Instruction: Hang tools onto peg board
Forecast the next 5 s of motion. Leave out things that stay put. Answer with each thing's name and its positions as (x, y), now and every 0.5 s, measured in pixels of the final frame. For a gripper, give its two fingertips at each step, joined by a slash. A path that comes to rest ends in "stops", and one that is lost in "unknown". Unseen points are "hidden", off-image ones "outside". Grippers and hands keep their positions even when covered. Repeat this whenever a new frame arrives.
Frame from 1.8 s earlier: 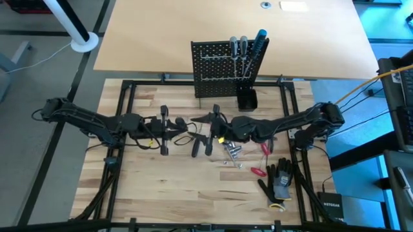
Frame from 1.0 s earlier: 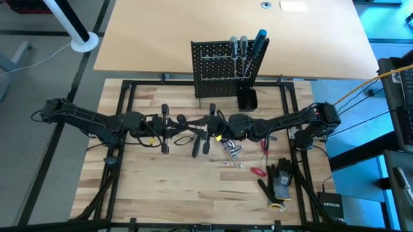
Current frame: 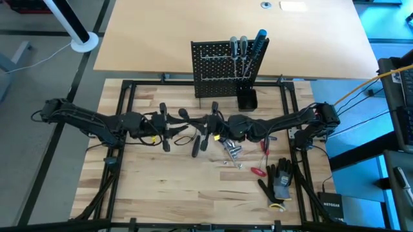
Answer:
small black screwdriver: (186, 117) (199, 83) (203, 72) (206, 62) (208, 58) stops
robot's left gripper: (187, 121)/(188, 126) (178, 113)/(180, 120) stops
robot's right gripper: (188, 119)/(188, 119) (199, 88)/(199, 88) (209, 74)/(209, 74) (204, 68)/(204, 68) (208, 66)/(208, 65) (209, 63)/(210, 62) (209, 64)/(210, 64) (209, 67)/(211, 65) (208, 74)/(215, 70) (206, 93)/(213, 88) (206, 130)/(210, 124)

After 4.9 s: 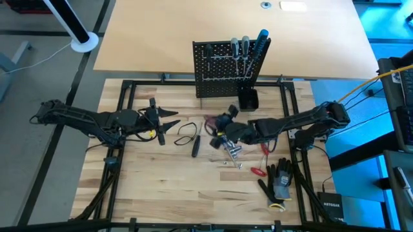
large black screwdriver: (197, 141) (197, 141) (197, 141) (197, 141) (197, 141) (197, 141) (196, 142) (195, 143) (193, 144) (188, 144) (192, 145)
black-framed safety glasses: (186, 133) (186, 133) (186, 133) (185, 132) (183, 125) (180, 121) stops
robot's left gripper: (178, 113)/(180, 120) (183, 116)/(185, 122) (190, 133)/(191, 139) (191, 139)/(191, 145) (180, 123)/(181, 128) (185, 130)/(186, 136) (189, 141)/(189, 146) (195, 146)/(194, 152) (195, 145)/(194, 151) (182, 129)/(183, 135) (182, 139)/(181, 145)
robot's right gripper: (207, 125)/(211, 118) (206, 135)/(209, 128) (208, 135)/(211, 129) (207, 135)/(210, 129) (207, 135)/(210, 129) (207, 138)/(209, 132) (204, 141)/(206, 134) (204, 145)/(205, 138) stops

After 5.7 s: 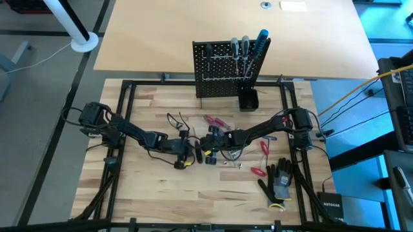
large black screwdriver: (197, 147) (197, 147) (196, 148) (201, 155) (200, 157) (201, 157) (201, 156) (200, 155) (201, 154) (199, 150) (194, 141)
robot's left gripper: (195, 147)/(194, 153) (195, 136)/(193, 141) (196, 140)/(194, 145) (198, 152)/(196, 157) (198, 151)/(196, 156) (198, 151)/(196, 156) (200, 152)/(199, 157) (191, 149)/(191, 155) (192, 152)/(192, 153) (191, 148)/(191, 149) (192, 132)/(192, 133)
robot's right gripper: (202, 148)/(203, 142) (202, 150)/(202, 144) (201, 151)/(201, 144) (200, 143)/(201, 136) (202, 141)/(203, 134) (205, 146)/(206, 140) (201, 144)/(202, 137) (201, 144)/(202, 137) (202, 144)/(203, 137) (212, 136)/(214, 129) (223, 140)/(226, 132)

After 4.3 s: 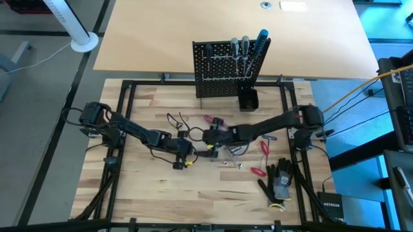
large black screwdriver: (201, 154) (196, 145) (192, 136) (187, 127) (190, 129) (192, 130) (193, 130) (197, 131) (200, 133) (201, 131) (200, 130)
robot's left gripper: (191, 151)/(191, 152) (193, 140)/(193, 141) (189, 129)/(189, 130) (187, 130)/(186, 131) (192, 132)/(192, 133) (192, 134)/(191, 135) (191, 133)/(191, 135) (192, 133)/(191, 136) (192, 134)/(192, 135) (194, 131)/(194, 133) (196, 131)/(196, 133)
robot's right gripper: (204, 140)/(206, 133) (221, 139)/(224, 131) (212, 141)/(215, 133) (196, 135)/(197, 126) (184, 138)/(186, 130) (187, 138)/(187, 134) (187, 137)/(187, 134) (187, 136)/(187, 136) stops

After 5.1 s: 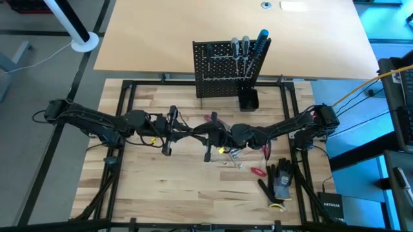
large black screwdriver: (199, 130) (197, 128) (190, 126) (192, 129) (187, 127) (182, 126) (178, 125) (176, 125) (177, 125) (177, 126) (182, 119)
robot's left gripper: (196, 131)/(196, 132) (190, 130)/(190, 131) (185, 131)/(185, 132) (185, 132)/(185, 133) (187, 132)/(187, 133) (188, 132)/(188, 133) (187, 131)/(187, 132) (187, 131)/(186, 132) (187, 131)/(187, 133) (187, 131)/(187, 133) (188, 128)/(187, 133)
robot's right gripper: (188, 134)/(188, 134) (188, 131)/(189, 130) (190, 135)/(192, 127) (197, 130)/(197, 130) (190, 128)/(190, 127) (184, 124)/(184, 123) (190, 140)/(192, 130) (181, 137)/(184, 128) (181, 133)/(182, 131) (182, 131)/(182, 131) (183, 129)/(183, 129)

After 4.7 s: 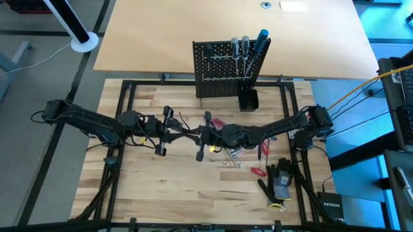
large black screwdriver: (177, 126) (186, 115) (195, 103) (212, 91) (220, 76) (225, 63) (228, 59) (229, 55) stops
robot's left gripper: (187, 130)/(187, 134) (186, 123)/(186, 128) (177, 115)/(177, 119) stops
robot's right gripper: (182, 131)/(182, 131) (185, 126)/(185, 126) (199, 108)/(199, 108) (215, 98)/(215, 97) (219, 79)/(219, 79) (224, 72)/(224, 72) (227, 68)/(227, 68) (227, 66)/(227, 66) (227, 66)/(227, 66) (226, 68)/(229, 67) (225, 71)/(233, 67)

